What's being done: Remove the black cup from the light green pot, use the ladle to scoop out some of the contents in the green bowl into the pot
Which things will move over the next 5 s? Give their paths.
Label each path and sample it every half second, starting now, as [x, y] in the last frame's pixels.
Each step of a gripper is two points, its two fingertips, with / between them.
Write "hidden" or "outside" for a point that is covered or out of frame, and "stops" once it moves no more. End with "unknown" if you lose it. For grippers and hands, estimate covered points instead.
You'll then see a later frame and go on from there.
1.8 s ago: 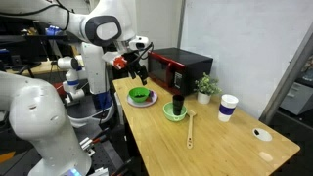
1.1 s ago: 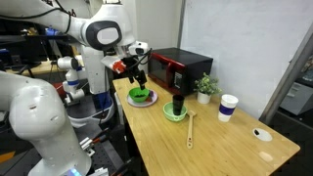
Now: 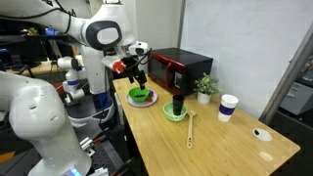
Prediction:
gripper: [144, 88]/[133, 83] [147, 78]/[137, 73] [157, 49]/[146, 45] [174, 46]/[163, 42] [189, 58]/[178, 53] [192, 73]/[181, 68] [192, 85]/[181, 79] [193, 91]/[182, 85] [194, 90]/[183, 85] [195, 96]/[184, 90] [194, 103]/[184, 97]

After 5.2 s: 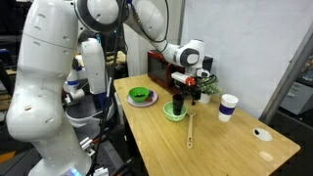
black cup: [178, 105] [178, 105] [178, 105] [178, 106] [178, 105] [178, 97] [181, 83] [202, 74] [220, 77] [225, 92] [223, 104]
gripper: [193, 105]/[183, 99] [191, 108]/[181, 102] [189, 110]/[180, 105] [185, 109]/[182, 108] [183, 106]/[182, 106] [180, 99]/[179, 99] [190, 84]/[189, 84] [208, 77]/[207, 76] [224, 82]/[224, 81] [228, 97]/[228, 96] [225, 109]/[225, 108]

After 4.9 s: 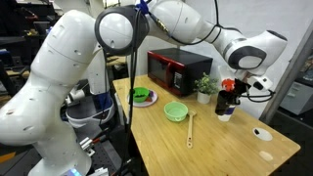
black cup: [223, 103] [221, 114] [219, 119] stops
gripper: [225, 107]/[225, 106] [224, 118]/[224, 117] [221, 122]/[220, 122] [222, 123]/[221, 120] [224, 118]/[219, 110] [221, 104]/[213, 96] [203, 105]/[192, 99] [195, 117]/[180, 113] [206, 120]/[187, 118] [206, 120]/[187, 118] [205, 120]/[188, 121]

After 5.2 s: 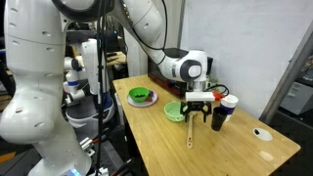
gripper: [204, 121]/[187, 122] [199, 121]/[183, 122] [199, 120]/[184, 120] [200, 120]/[185, 120] [202, 122]/[187, 121] [200, 125]/[186, 124] [199, 127]/[185, 126] [200, 127]/[186, 127] [197, 127]/[191, 127] stops

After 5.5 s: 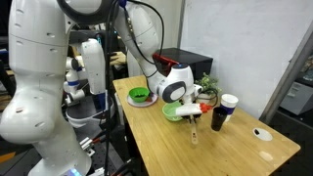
wooden ladle: [192, 123] [192, 116] [184, 111] [172, 106] [163, 98] [160, 95] [161, 95] [159, 89] [155, 84] [152, 79] [146, 80]
gripper: [195, 122]/[191, 122] [196, 114]/[192, 115] [190, 111]/[187, 112] [173, 105]/[169, 107] [166, 98]/[163, 100] [165, 97]/[162, 99] [165, 97]/[162, 99] [164, 93]/[161, 95] [157, 79]/[155, 82] [154, 79]/[152, 81] [149, 79]/[147, 81]

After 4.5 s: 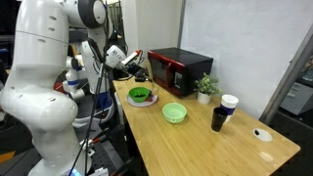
wooden ladle: [152, 79] [146, 80] [143, 77] [140, 76] [139, 79] [139, 82] [139, 82] [140, 82] stops
gripper: [154, 79]/[152, 81] [148, 79]/[147, 81] [145, 77]/[143, 79] [143, 76]/[141, 78] [142, 79]/[140, 81] [141, 82]/[140, 83] [141, 82]/[140, 84] [142, 82]/[140, 84] stops

